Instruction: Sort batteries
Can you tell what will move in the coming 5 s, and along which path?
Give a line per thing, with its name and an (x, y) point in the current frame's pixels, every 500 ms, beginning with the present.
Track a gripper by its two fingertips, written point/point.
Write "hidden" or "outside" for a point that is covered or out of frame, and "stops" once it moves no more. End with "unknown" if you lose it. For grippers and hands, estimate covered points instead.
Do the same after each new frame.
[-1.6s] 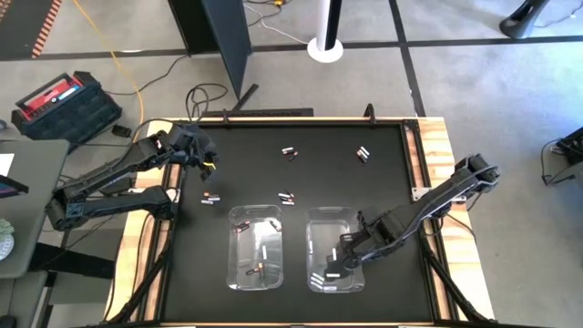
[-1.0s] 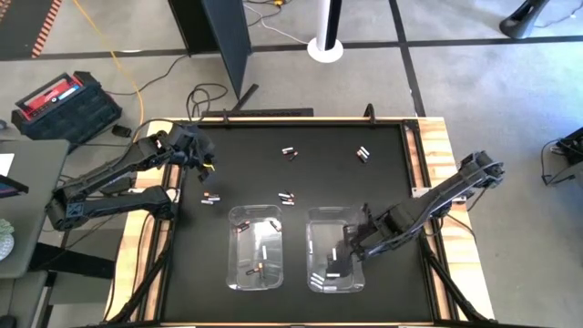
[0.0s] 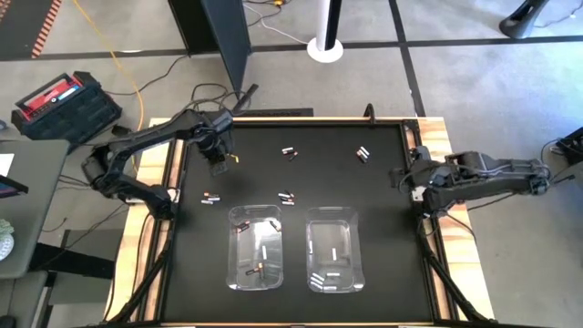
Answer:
white battery: (207, 202) (207, 202) (207, 202) (207, 202) (207, 202) (207, 202) (207, 202) (207, 202) (207, 202) (207, 202) (203, 214)
left gripper: (219, 173)/(217, 163) (214, 176)/(213, 166) (210, 179)/(210, 169) (203, 185)/(205, 174) (202, 191)/(204, 180) (205, 199)/(207, 187) (208, 202)/(210, 190) stops
right gripper: (394, 186)/(393, 173) (388, 189)/(388, 175) (383, 191)/(383, 178) (380, 180)/(385, 169) (373, 173)/(380, 163) (367, 170)/(373, 159) (364, 168)/(371, 157) stops

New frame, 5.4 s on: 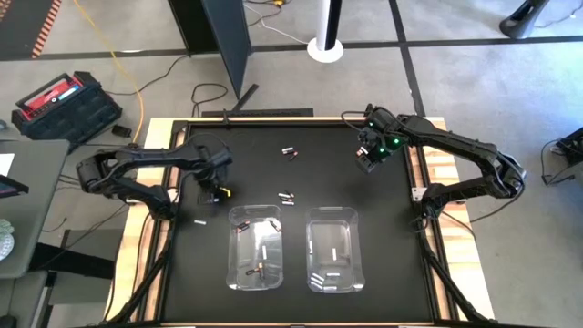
left gripper: (210, 199)/(211, 191) (213, 193)/(215, 186) (216, 183)/(218, 176) (229, 190)/(231, 183) (241, 216)/(244, 209) (249, 237)/(252, 229) (257, 257)/(261, 248) (251, 260)/(255, 251) (229, 242)/(233, 233) (207, 225)/(210, 216) (189, 221)/(192, 212)

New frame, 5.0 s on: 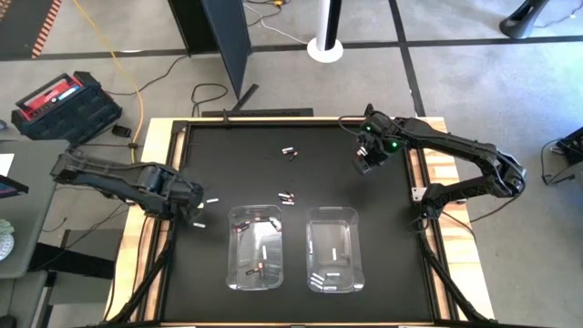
left gripper: (189, 221)/(192, 212) (190, 222)/(194, 213) (202, 211)/(204, 202) (213, 209)/(211, 198) (215, 208)/(212, 197) (216, 207)/(213, 198) (217, 206)/(214, 199) (219, 203)/(216, 196) (222, 197)/(219, 191) (227, 188)/(224, 182) (247, 182)/(246, 175)

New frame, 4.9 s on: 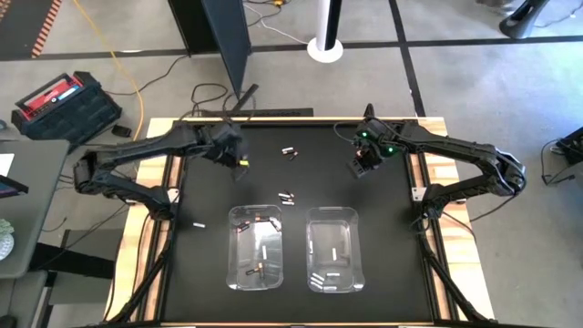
left gripper: (239, 177)/(237, 170) (280, 201)/(281, 195) (319, 248)/(321, 241) (321, 264)/(323, 258) (321, 263)/(323, 256) (321, 263)/(324, 253) (319, 257)/(323, 246) (287, 231)/(290, 220) (271, 229)/(273, 218) (251, 234)/(254, 223) (212, 230)/(216, 219)

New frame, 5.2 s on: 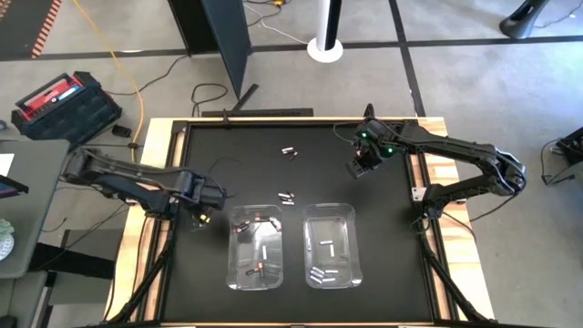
left gripper: (197, 229)/(200, 218) (199, 235)/(202, 223) (198, 234)/(202, 223) (198, 233)/(201, 222) (198, 231)/(200, 224) (196, 231)/(199, 224) (204, 222)/(207, 215) (238, 215)/(240, 209) (283, 226)/(285, 220) (305, 240)/(307, 233) (322, 253)/(324, 246)

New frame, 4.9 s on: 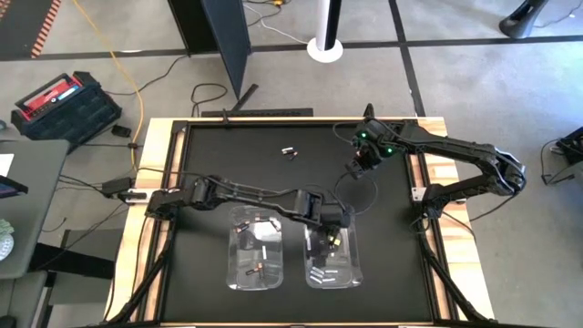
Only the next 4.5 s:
left gripper: (322, 251)/(325, 244) (319, 261)/(322, 254) (319, 261)/(322, 253) (317, 257)/(321, 246) (311, 245)/(315, 234) (300, 217)/(302, 206) (285, 180)/(285, 169) (265, 158)/(263, 147) (261, 160)/(259, 149) (265, 157)/(262, 146)

